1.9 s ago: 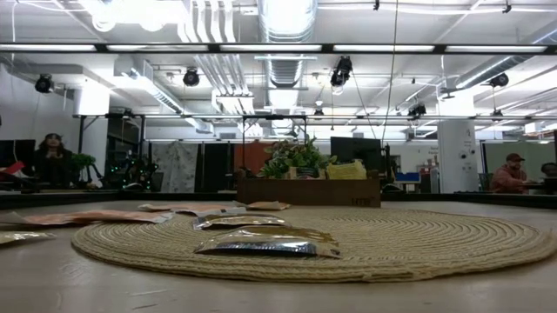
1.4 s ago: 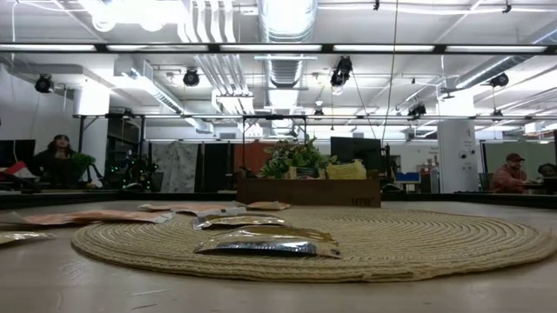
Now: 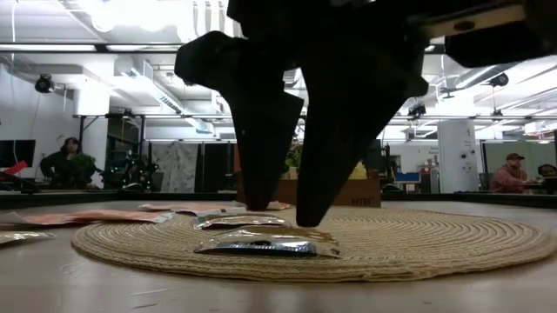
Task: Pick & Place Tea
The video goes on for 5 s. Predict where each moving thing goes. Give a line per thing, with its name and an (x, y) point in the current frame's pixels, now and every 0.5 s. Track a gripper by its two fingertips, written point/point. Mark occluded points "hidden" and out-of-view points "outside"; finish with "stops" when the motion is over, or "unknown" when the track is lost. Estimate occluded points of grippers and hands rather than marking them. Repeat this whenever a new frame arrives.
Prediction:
yellow and red tea packet: (268, 242) (273, 241) (259, 237) (280, 234) (256, 89) hidden hidden hidden hidden hidden hidden
round woven placemat: (313, 244) (313, 244) (309, 242) (299, 235) stops
robot's right gripper: (306, 218)/(263, 204) (356, 261)/(301, 247) (326, 259)/(283, 245) (304, 252)/(302, 252) (262, 41)/(262, 41) outside outside outside outside outside outside

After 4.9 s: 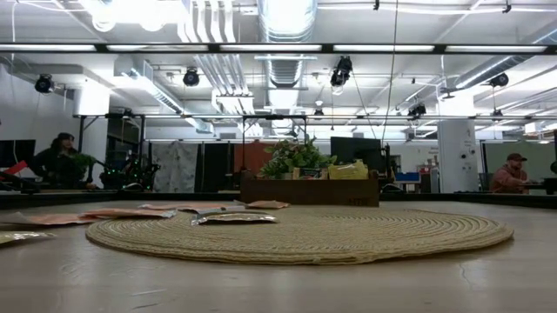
yellow and red tea packet: hidden hidden hidden (290, 7) (297, 41) (310, 97) (308, 124) (307, 143) (309, 155) (313, 156) (317, 154)
robot's left gripper: outside outside outside outside (287, 37)/(287, 37) (297, 90)/(297, 90) (297, 122)/(297, 122) (295, 133)/(295, 133) (296, 148)/(296, 148) (303, 143)/(303, 143) (305, 146)/(305, 146)

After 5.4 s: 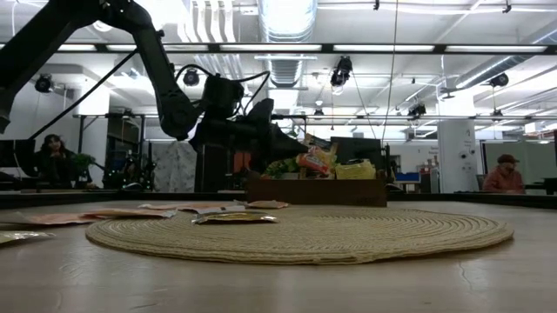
yellow and red tea packet: (317, 155) (315, 162) (314, 167) stops
robot's left gripper: (305, 146)/(305, 146) (304, 150)/(305, 148) (307, 140)/(309, 135) (293, 67)/(293, 66) outside outside outside outside outside stops
robot's right gripper: outside outside outside outside outside (319, 29)/(324, 36) (325, 89)/(328, 96) (330, 131)/(331, 135) (325, 145)/(326, 151) (321, 155)/(320, 160) (319, 157)/(319, 157)

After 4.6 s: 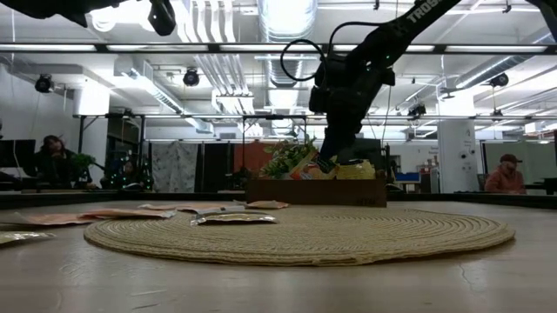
yellow and red tea packet: (313, 168) (312, 167) (317, 161) (321, 155) (313, 154) (319, 164) (317, 169) (313, 164) (315, 159) (320, 154) (322, 148)
robot's right gripper: (321, 155)/(320, 160) (320, 157)/(320, 157) (321, 132)/(321, 132) (325, 126)/(325, 126) (315, 138)/(315, 138) (322, 148)/(322, 148) (323, 158)/(323, 158) (309, 152)/(309, 152) (326, 149)/(326, 149) (329, 142)/(329, 142) (326, 133)/(326, 133)

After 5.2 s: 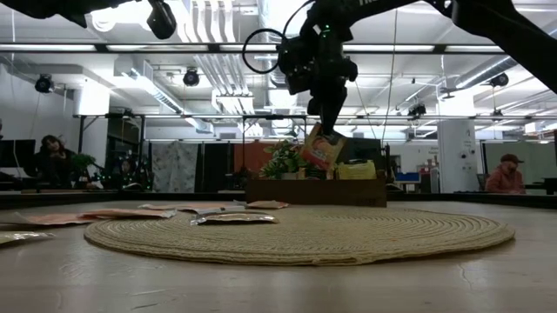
yellow and red tea packet: (323, 147) (324, 149) (321, 156) (318, 158) (317, 165) stops
robot's right gripper: (328, 133)/(328, 133) (329, 135)/(329, 135) (326, 142)/(326, 142) (323, 145)/(323, 145) (326, 156)/(326, 156) (321, 157)/(321, 157) (316, 150)/(314, 151) (300, 136)/(299, 139) (301, 150)/(300, 154) (303, 162)/(303, 165) (293, 160)/(293, 162)

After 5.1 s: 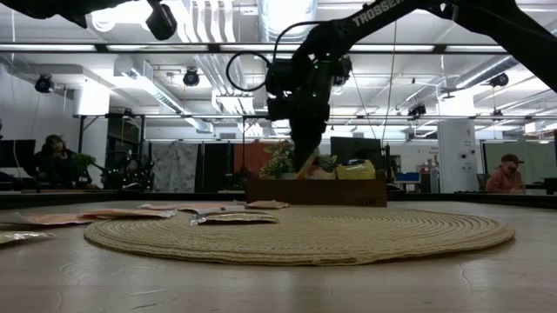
yellow and red tea packet: (317, 170) (329, 178) stops
wooden tea box: (317, 192) (331, 192) stops
robot's left gripper: outside outside outside outside outside outside outside outside outside (195, 42)/(169, 3) (207, 100)/(197, 65)
robot's right gripper: (297, 165)/(297, 167) (297, 164)/(298, 167) (277, 113)/(277, 117) (262, 81)/(262, 87) (259, 30)/(260, 39) (294, 10)/(295, 22) (327, 16)/(330, 30) (327, 15)/(330, 30) (329, 10)/(331, 26) (329, 10)/(332, 24) outside/(359, 7)

